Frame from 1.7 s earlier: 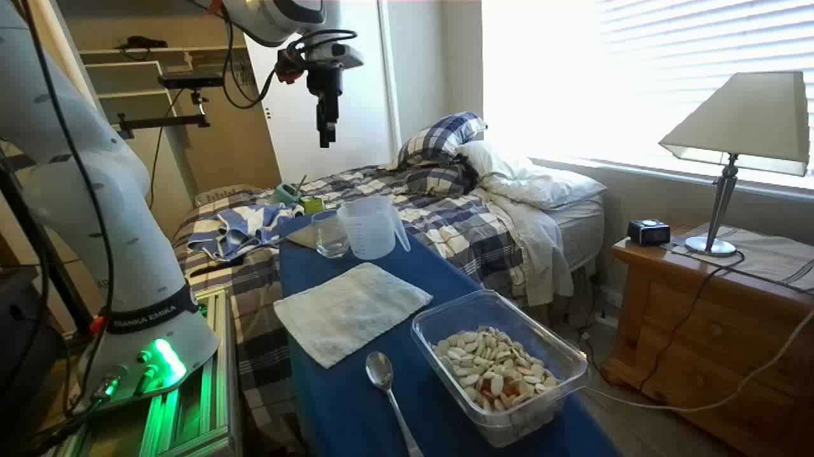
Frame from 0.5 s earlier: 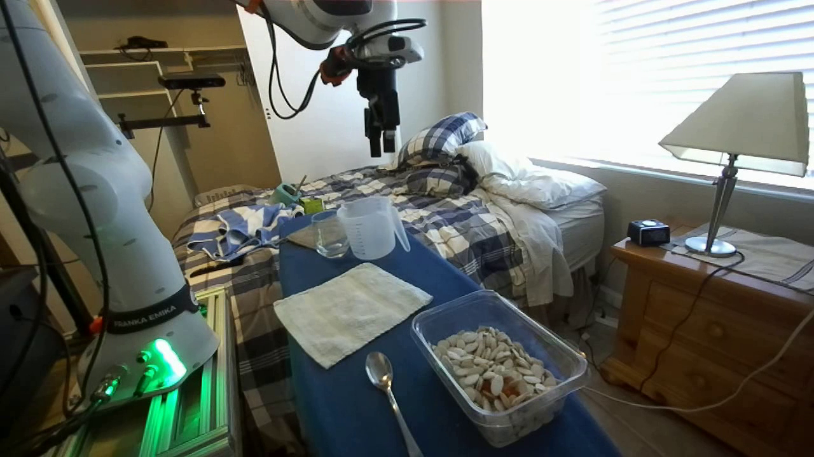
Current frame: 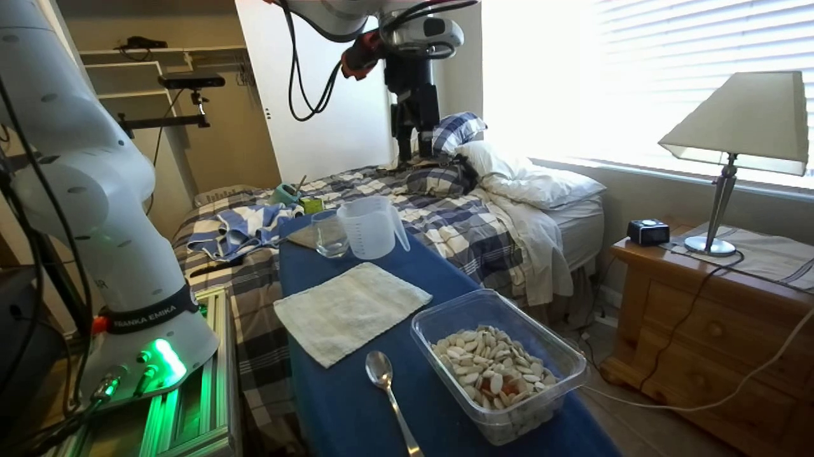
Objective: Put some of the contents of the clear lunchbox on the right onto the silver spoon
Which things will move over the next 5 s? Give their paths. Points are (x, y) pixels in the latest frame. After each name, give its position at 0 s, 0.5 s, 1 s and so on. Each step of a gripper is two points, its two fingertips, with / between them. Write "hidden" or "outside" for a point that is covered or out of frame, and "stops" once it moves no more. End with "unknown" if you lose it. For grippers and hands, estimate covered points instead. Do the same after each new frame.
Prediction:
gripper: (425, 156)/(407, 161) (428, 157)/(409, 162) (467, 181)/(447, 184) (480, 225)/(462, 218) (480, 235)/(463, 224) (478, 260)/(460, 244) (469, 312)/(445, 284) (489, 354)/(463, 318) (497, 370)/(473, 330) (495, 373)/(483, 351) (491, 360)/(490, 360)

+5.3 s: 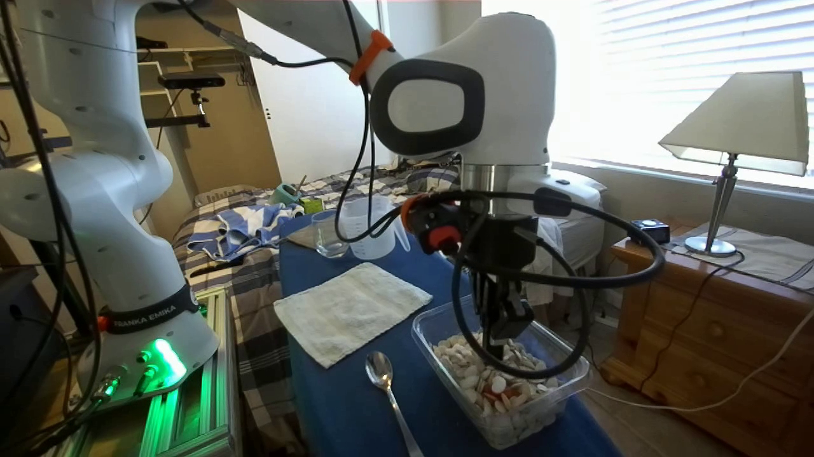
gripper: (491, 358)/(490, 357) (492, 329)/(491, 328) (498, 329)/(490, 318) (509, 368)/(486, 334) (511, 374)/(492, 347) (509, 364)/(501, 353) (513, 354)/(504, 343) (517, 342)/(508, 332) (515, 344)/(507, 334) (512, 340)/(505, 331) (510, 335)/(507, 331)

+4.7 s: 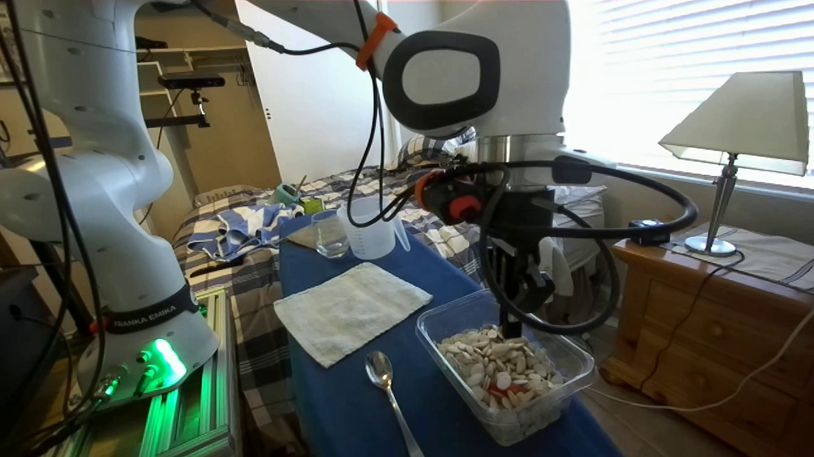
small clump of pale seeds: (495, 367) (495, 367) (495, 367) (495, 367) (495, 367) (494, 362) (492, 355) (482, 342) (456, 316) (431, 302) (408, 302)
gripper: (509, 336)/(508, 334) (508, 334)/(505, 331) (491, 324)/(488, 319) (499, 352)/(481, 325) (510, 374)/(483, 335) (506, 377)/(490, 353) (502, 362)/(497, 355) (507, 340)/(502, 334) (486, 317)/(483, 311) (431, 307)/(431, 303) (420, 310)/(420, 306)

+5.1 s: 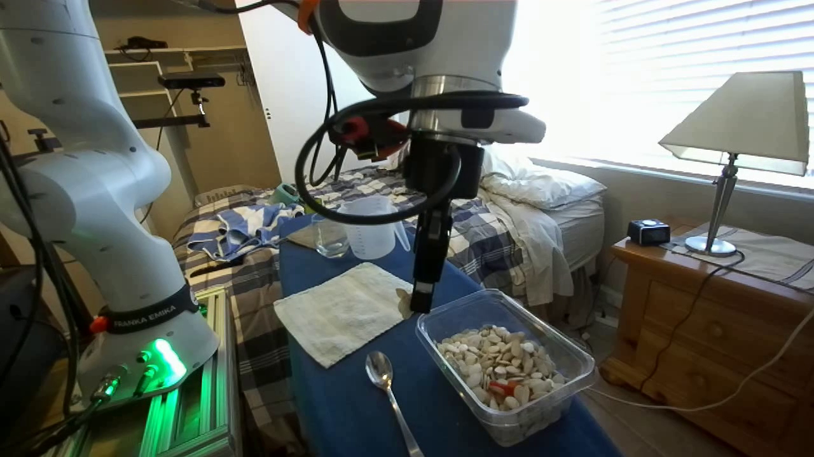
small clump of pale seeds: (404, 302) (357, 331) (350, 355) (359, 369) (370, 369) (375, 371) stops
gripper: (420, 310)/(420, 306) (371, 341)/(373, 335) (350, 371)/(353, 364) (365, 373)/(369, 366) (383, 370)/(385, 363) (389, 367)/(391, 360) (386, 371)/(389, 360) (387, 371)/(389, 362) (383, 380)/(392, 349) (384, 378)/(394, 343) (408, 319)/(412, 289)

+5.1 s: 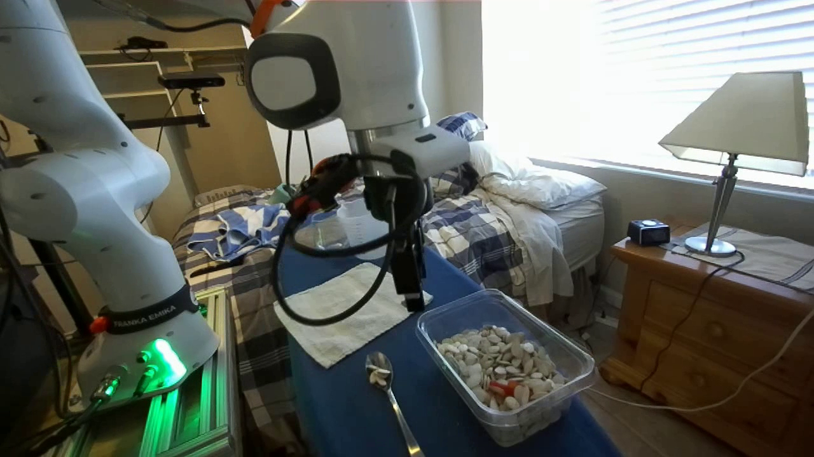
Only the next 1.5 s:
gripper: (414, 310)/(417, 281) (460, 294)/(458, 267) (490, 319)/(485, 284) (505, 320)/(497, 282)

